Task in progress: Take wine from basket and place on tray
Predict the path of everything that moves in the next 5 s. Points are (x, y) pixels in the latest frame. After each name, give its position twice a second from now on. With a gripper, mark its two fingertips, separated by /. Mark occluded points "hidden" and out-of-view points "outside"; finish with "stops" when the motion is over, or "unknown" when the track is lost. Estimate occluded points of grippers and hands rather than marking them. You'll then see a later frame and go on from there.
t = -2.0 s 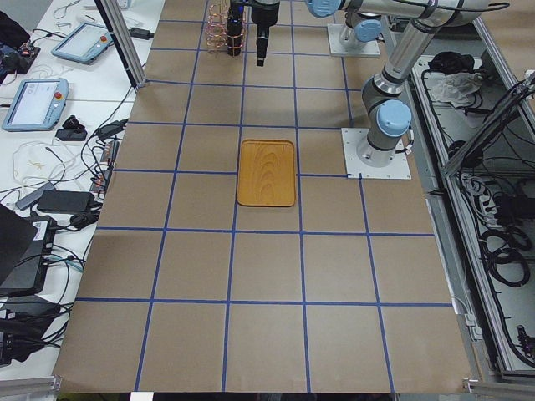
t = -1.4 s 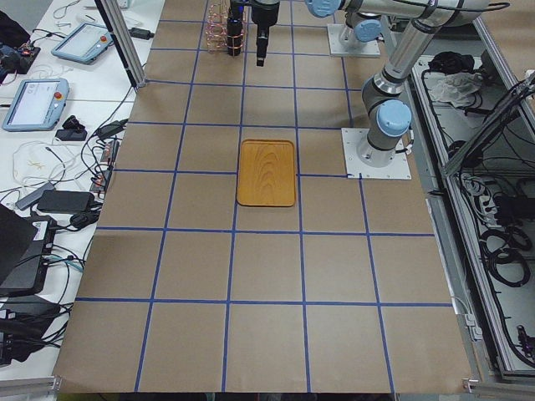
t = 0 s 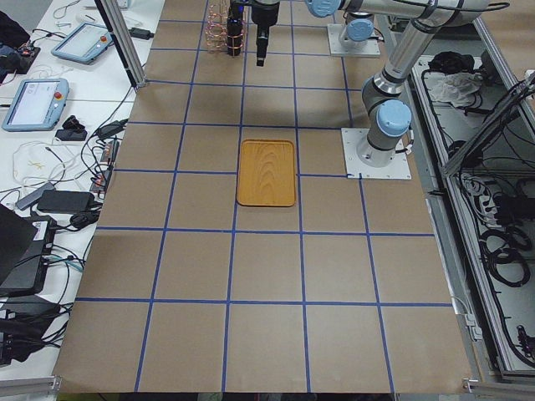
dark wine bottle: (236, 25) (236, 25) (236, 22) (235, 14) (235, 7) (236, 5) (242, 17) (253, 50) (255, 63) (253, 66) (252, 70)
robot's right gripper: outside outside (237, 1)/outside (238, 1)/outside outside outside outside (260, 37)/(262, 33) (259, 50)/(260, 46) (255, 54)/(257, 48) (246, 25)/(249, 12)

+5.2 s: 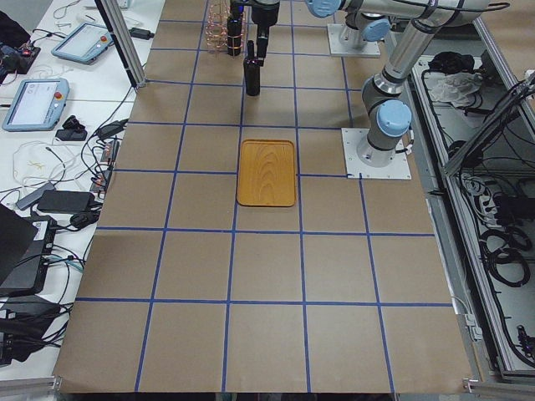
dark wine bottle: (252, 71) (252, 71) (252, 71) (252, 71) (252, 71) (252, 71) (252, 71) (253, 71) (258, 87) (264, 110) (270, 133)
robot's left gripper: (260, 66)/(261, 50) (260, 66)/(261, 50) (260, 66)/(261, 50) (251, 59)/(250, 42) (249, 50)/(247, 34) (246, 53)/(245, 39) (250, 52)/(249, 39) (254, 50)/(254, 45) (255, 51)/(255, 46) (253, 72)/(254, 66) (265, 111)/(265, 104)
robot's right gripper: (246, 2)/outside outside outside stops

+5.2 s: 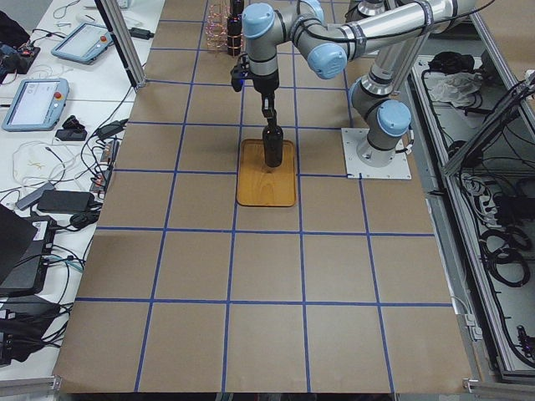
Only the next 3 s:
dark wine bottle: (273, 142) (273, 147) (272, 152) (271, 156) stops
robot's left gripper: (272, 122)/(272, 115) (273, 130)/(273, 122) (269, 134)/(269, 126) (268, 138)/(269, 122) (260, 115)/(260, 95) (254, 58)/(251, 40) (250, 48)/(247, 31)

